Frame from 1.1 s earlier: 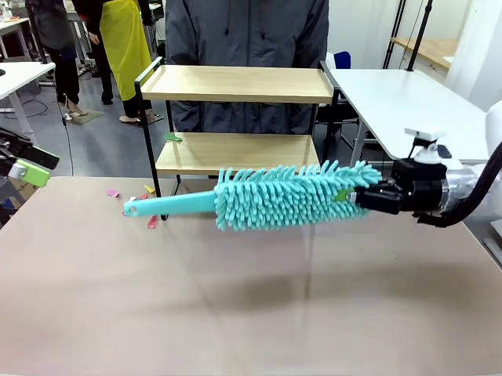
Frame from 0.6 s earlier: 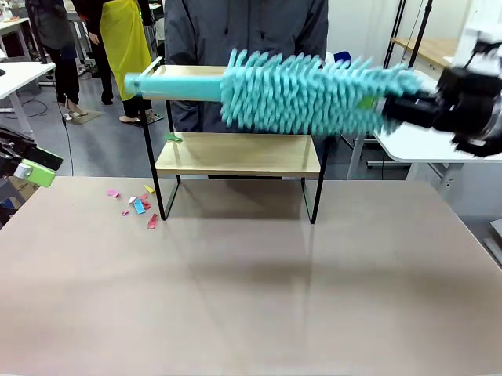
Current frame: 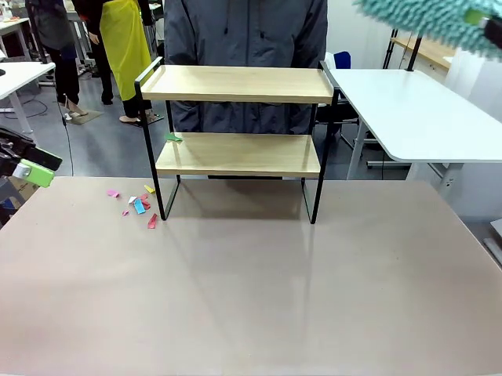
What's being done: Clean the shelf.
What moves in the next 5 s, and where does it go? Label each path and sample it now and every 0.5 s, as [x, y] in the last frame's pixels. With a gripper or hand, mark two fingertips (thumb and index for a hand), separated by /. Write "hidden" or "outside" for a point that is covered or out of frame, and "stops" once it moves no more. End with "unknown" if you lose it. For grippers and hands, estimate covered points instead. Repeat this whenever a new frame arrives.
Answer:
turquoise microfiber duster: [420, 12] [478, 28] [467, 88] [452, 115] [450, 116] [451, 116] [451, 114] [450, 114] [448, 113] [451, 109] [457, 107]
person's hand: outside outside outside outside outside [399, 121]/[378, 149] [422, 85]/[406, 110] [419, 91]/[402, 107] [416, 90]/[398, 105] [416, 87]/[400, 102] [419, 86]/[404, 100]
robot's right gripper: [470, 9]/[466, 11] outside outside [488, 125]/[482, 126] [495, 124]/[488, 124] [495, 124]/[488, 124] [495, 123]/[489, 124] outside/[479, 127] outside/[480, 121] outside outside

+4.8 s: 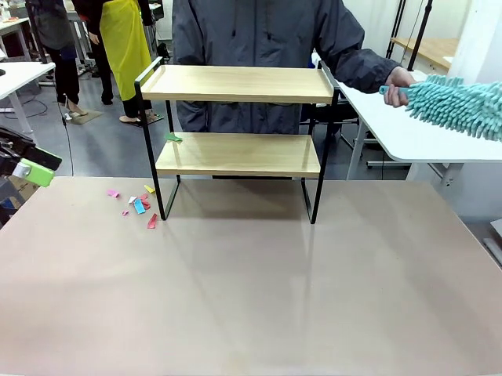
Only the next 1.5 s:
turquoise microfiber duster: [457, 106] [458, 109] [461, 104] [463, 96]
person's hand: [418, 85]/[403, 99] [419, 87]/[405, 101] [422, 91]/[408, 107] [424, 95]/[411, 114]

